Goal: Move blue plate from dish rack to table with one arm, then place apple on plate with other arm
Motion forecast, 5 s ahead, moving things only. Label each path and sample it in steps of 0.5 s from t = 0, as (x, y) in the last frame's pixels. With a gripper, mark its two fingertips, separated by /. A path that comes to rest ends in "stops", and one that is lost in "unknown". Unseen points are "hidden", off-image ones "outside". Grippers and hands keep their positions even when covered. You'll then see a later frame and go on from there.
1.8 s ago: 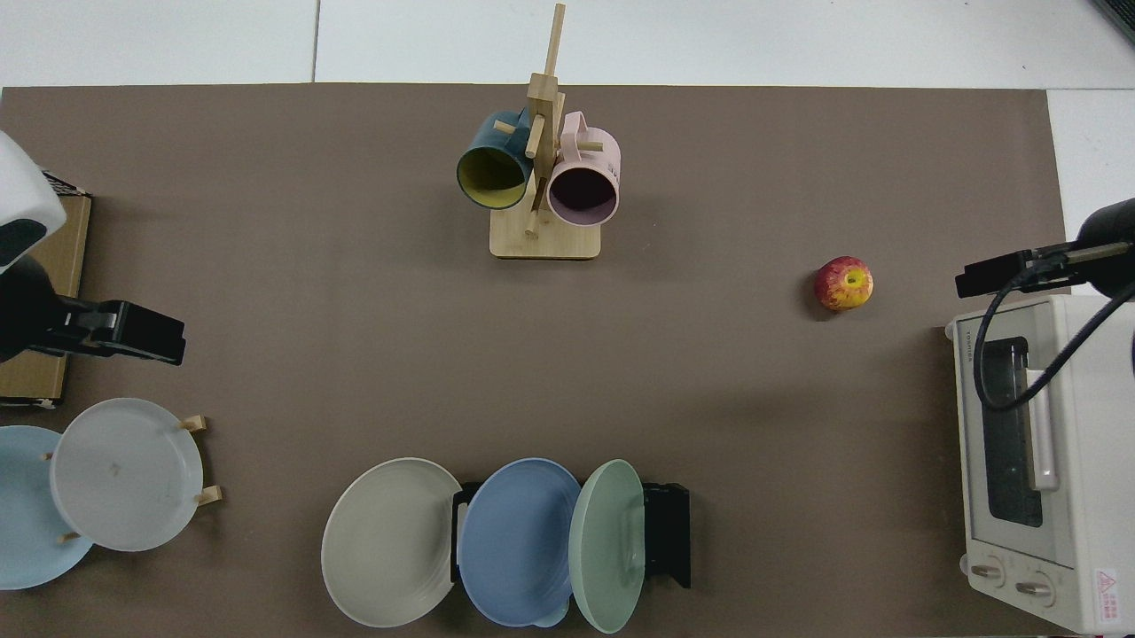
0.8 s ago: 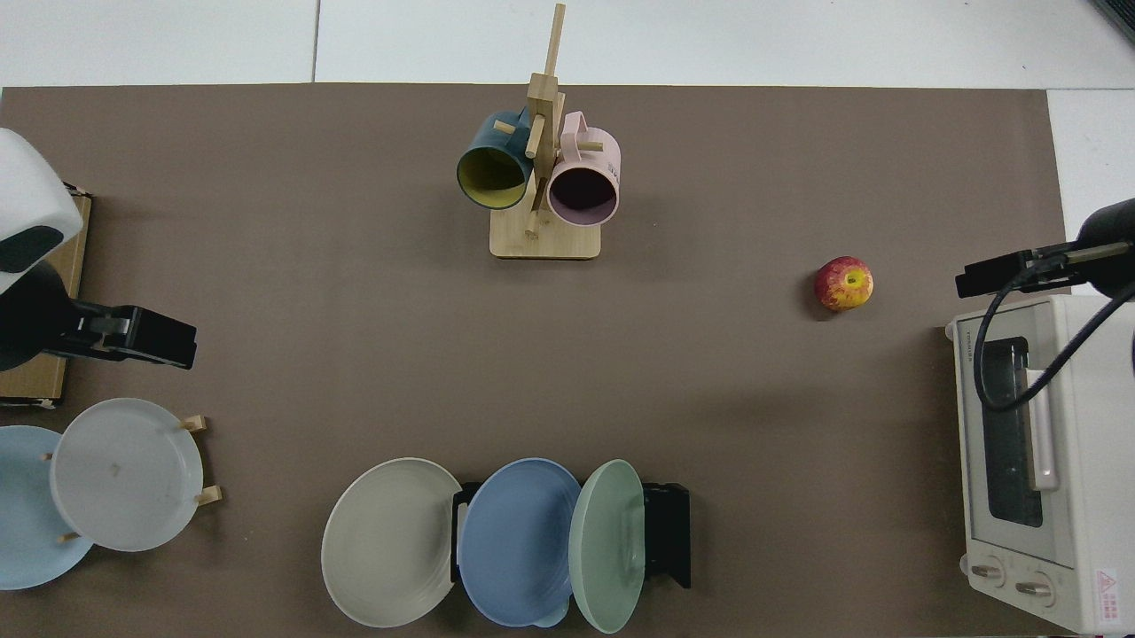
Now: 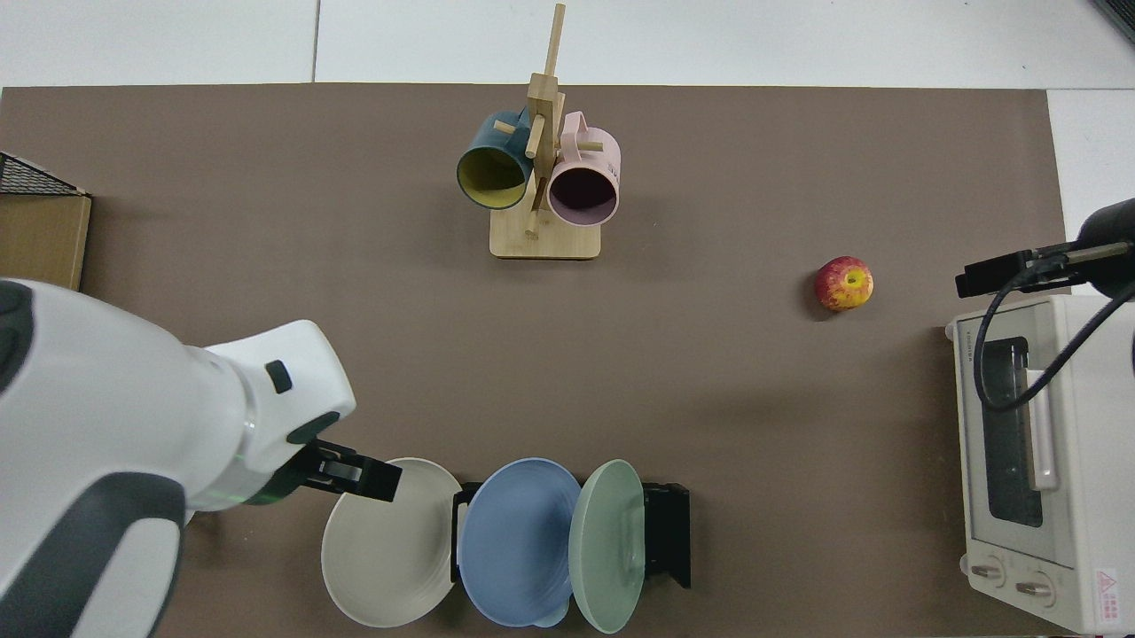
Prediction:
blue plate: (520, 542) (520, 542) (520, 542) (520, 542) (520, 542) (524, 539) (513, 519) (485, 432) (470, 353) (503, 352) (518, 360)
left gripper: (399, 473)/(392, 498) (491, 546)/(486, 569) (515, 546)/(512, 567) (520, 539)/(516, 560) (530, 541)/(526, 563) (525, 538)/(521, 556) (506, 517)/(502, 534) (464, 426)/(463, 442) (436, 343)/(438, 359) (469, 341)/(471, 358) (486, 349)/(486, 365)
right gripper: (963, 269)/(959, 292) (963, 269)/(959, 292) (963, 269)/(959, 292) (963, 269)/(959, 292) (963, 269)/(959, 292) (963, 269)/(959, 292) (963, 269)/(959, 292) (971, 266)/(968, 289) (964, 256)/(962, 279) (902, 233)/(904, 258) (862, 225)/(865, 257)

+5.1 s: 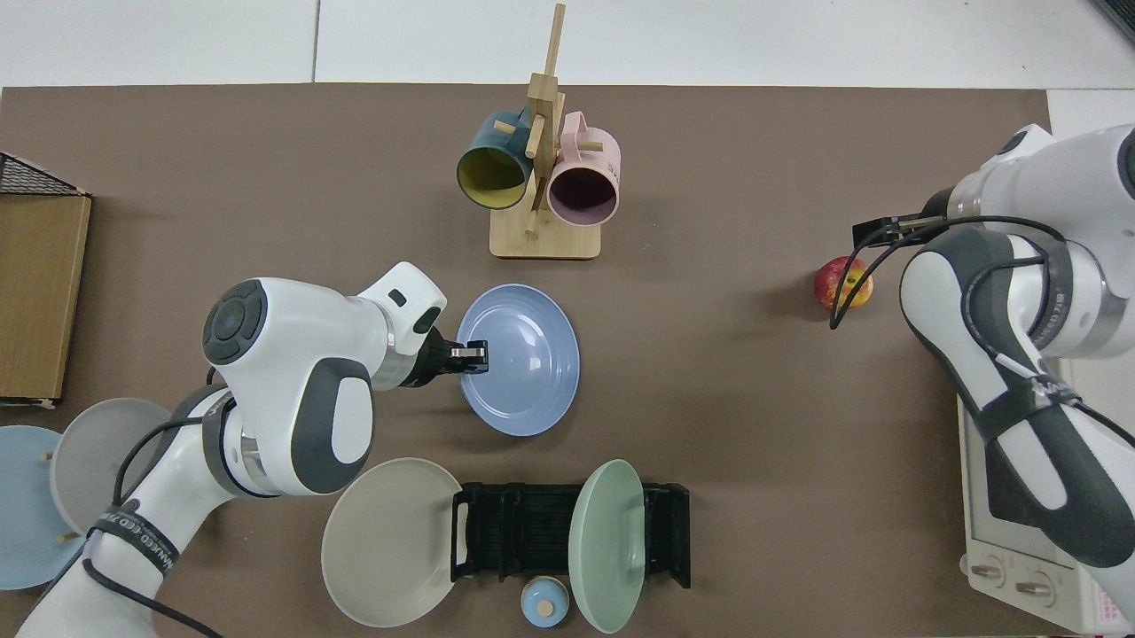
blue plate: (518, 360) (532, 362) stops
red and yellow apple: (844, 284) (844, 284) (844, 284) (844, 284) (856, 251) (758, 264) (645, 310) hidden hidden hidden hidden
left gripper: (486, 349)/(486, 365) (405, 341)/(403, 363) (336, 332)/(332, 357) (269, 324)/(264, 350) (238, 320)/(234, 348) (183, 308)/(183, 338) (166, 292)/(168, 324) (166, 295)/(168, 327) (171, 307)/(170, 339) (171, 320)/(170, 352) (168, 308)/(168, 340)
right gripper: (862, 225)/(865, 257) (847, 243)/(853, 293) (839, 256)/(846, 311) (839, 258)/(846, 309) (851, 225)/(859, 278) (753, 237)/(761, 289) (619, 296)/(625, 344) (546, 331)/(549, 381) (539, 337)/(543, 387) stops

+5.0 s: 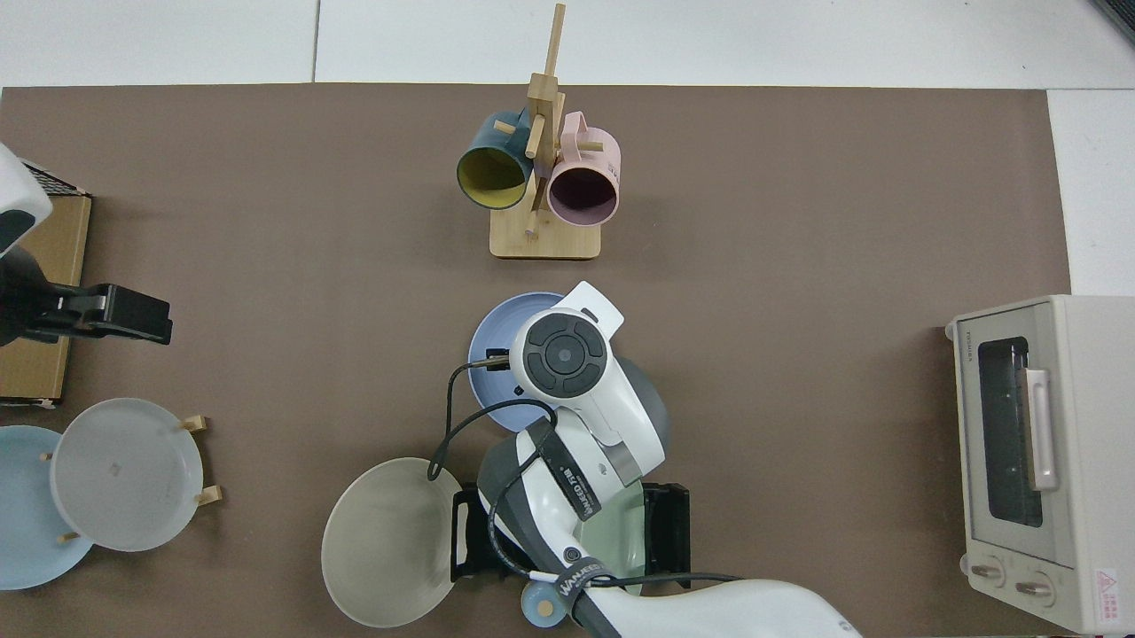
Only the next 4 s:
right gripper: (539, 333)/(543, 393) (541, 308)/(546, 351) (724, 238)/(726, 265) (868, 248)/(866, 273) (941, 273)/(937, 297) (968, 294)/(964, 319) (944, 295)/(941, 320) (943, 294)/(941, 319) (955, 292)/(953, 317)

